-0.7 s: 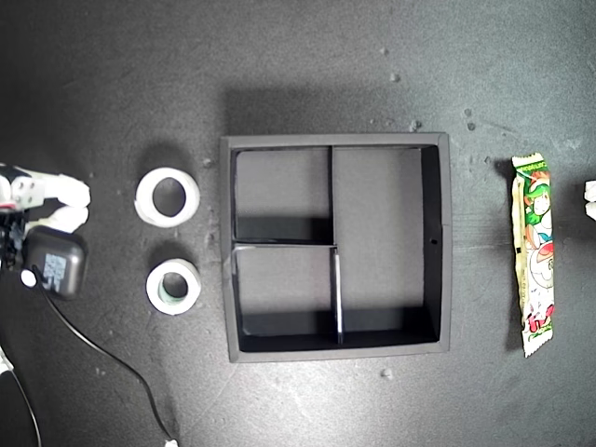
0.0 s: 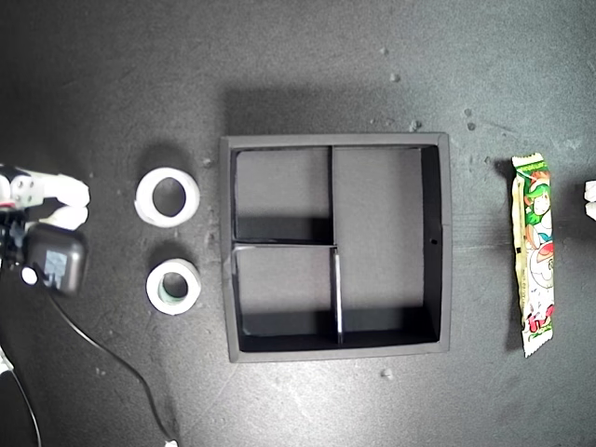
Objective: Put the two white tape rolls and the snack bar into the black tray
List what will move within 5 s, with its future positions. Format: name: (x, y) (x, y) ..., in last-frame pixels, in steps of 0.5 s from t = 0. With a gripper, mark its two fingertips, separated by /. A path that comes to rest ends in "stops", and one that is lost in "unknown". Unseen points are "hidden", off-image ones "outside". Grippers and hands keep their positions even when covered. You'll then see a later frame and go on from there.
white tape roll: (168, 197) (168, 197) (168, 197) (168, 197) (167, 197) (167, 195) (167, 193) (170, 185) (247, 203) (287, 208) (277, 200)
wrapped snack bar: (534, 253) (534, 253) (534, 253) (534, 253) (534, 253) (534, 253) (534, 253) (536, 254) (554, 269) (507, 297) (447, 295)
robot's left gripper: (77, 210)/(77, 210) (76, 210)/(77, 208) (108, 207)/(108, 206) (164, 201)/(164, 196) (159, 225)/(169, 208) (147, 236)/(157, 219) (157, 221)/(169, 205) (154, 202)/(156, 200) (230, 234)/(232, 231) (263, 237)/(265, 235) (257, 227)/(259, 225)
robot's right gripper: (588, 209)/(588, 206) (589, 202)/(589, 200) (570, 185)/(570, 185) (563, 141)/(564, 139) (566, 187)/(568, 165) (557, 238)/(543, 223) (558, 280)/(536, 268) (551, 264)/(529, 253) (552, 268)/(541, 263) (523, 324)/(510, 324) (404, 304)/(390, 306)

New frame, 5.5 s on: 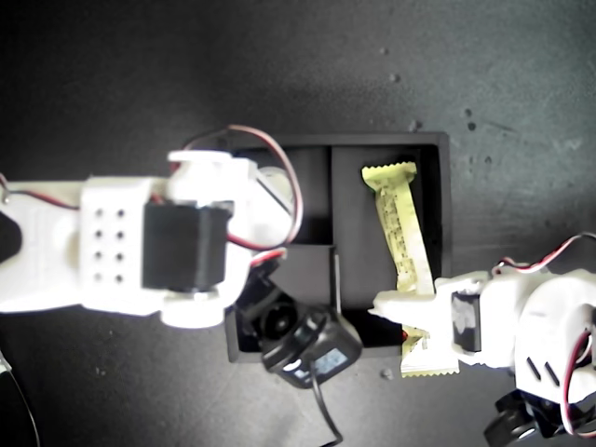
white tape roll: hidden (173, 287) (173, 287) (171, 283) (164, 280) (177, 289) (228, 296) (278, 303) (271, 305) (263, 308) (263, 308)
wrapped snack bar: (412, 271) (402, 256) stops
robot's left gripper: (244, 231)/(263, 210) (137, 309)/(153, 290) (152, 340)/(165, 324) (158, 313)/(170, 297) (155, 296)/(158, 293) (174, 309)/(177, 306) (282, 313)/(285, 311) (256, 324)/(265, 315) (256, 338)/(274, 323) (122, 241)/(122, 241) (102, 218)/(102, 218)
robot's right gripper: (423, 296)/(386, 299) (557, 210)/(555, 208) outside (565, 211)/(565, 211) (560, 197)/(560, 196) (591, 228)/(591, 226) (594, 227)/(594, 227) (594, 227)/(594, 227) (594, 237)/(594, 236) stops

